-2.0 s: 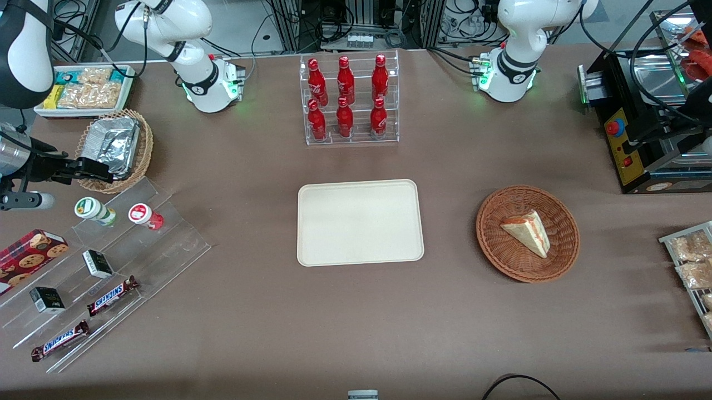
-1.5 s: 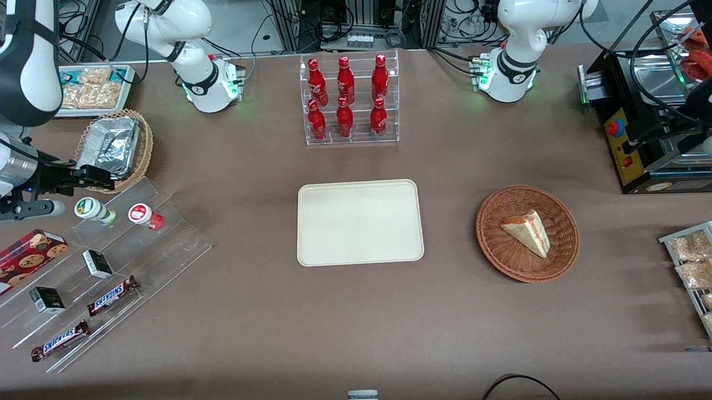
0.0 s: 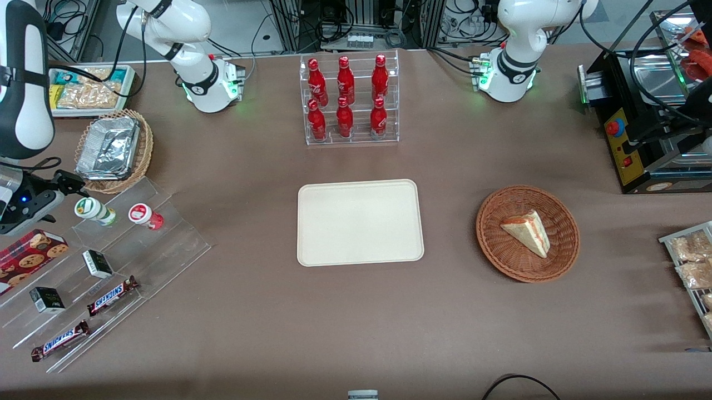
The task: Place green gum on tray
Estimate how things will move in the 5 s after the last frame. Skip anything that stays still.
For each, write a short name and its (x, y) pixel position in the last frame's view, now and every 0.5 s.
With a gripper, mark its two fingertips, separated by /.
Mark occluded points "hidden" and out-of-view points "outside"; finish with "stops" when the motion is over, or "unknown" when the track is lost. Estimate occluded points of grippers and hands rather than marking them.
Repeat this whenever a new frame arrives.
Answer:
green-and-white gum canister: (95, 210) (95, 210) (95, 210) (95, 210) (95, 210) (127, 210) (163, 211) (204, 210) (255, 208) (308, 209) hidden
gripper: (56, 219)/(87, 196) (64, 216)/(95, 194) (70, 216)/(100, 195) (82, 213)/(102, 200) (82, 213)/(100, 200) (82, 215)/(101, 202) (129, 216)/(149, 204) (190, 207)/(209, 197) (240, 207)/(260, 199) (291, 208)/(311, 204) (321, 213)/(340, 212)

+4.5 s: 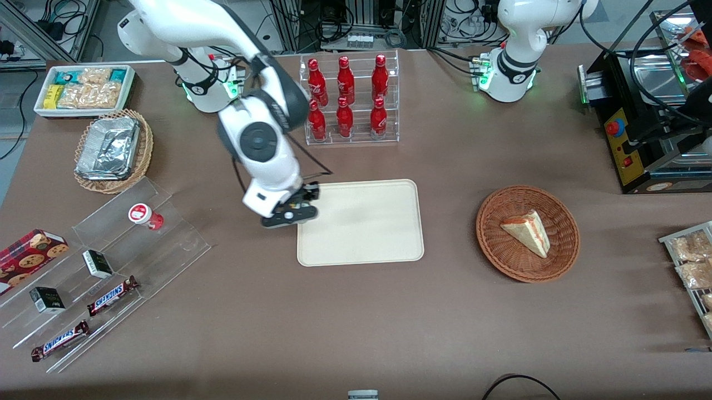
green-and-white gum canister: (308, 209) hidden hidden hidden hidden hidden hidden hidden (356, 216) stops
gripper: (287, 208)/(307, 203) (319, 213)/(337, 212) (340, 211)/(359, 212) (345, 211)/(363, 212) (348, 212)/(366, 212) (342, 212)/(371, 213) (342, 213)/(371, 213) (339, 213)/(369, 212) (309, 204)/(341, 200) (256, 212)/(290, 205) (187, 230)/(220, 224)

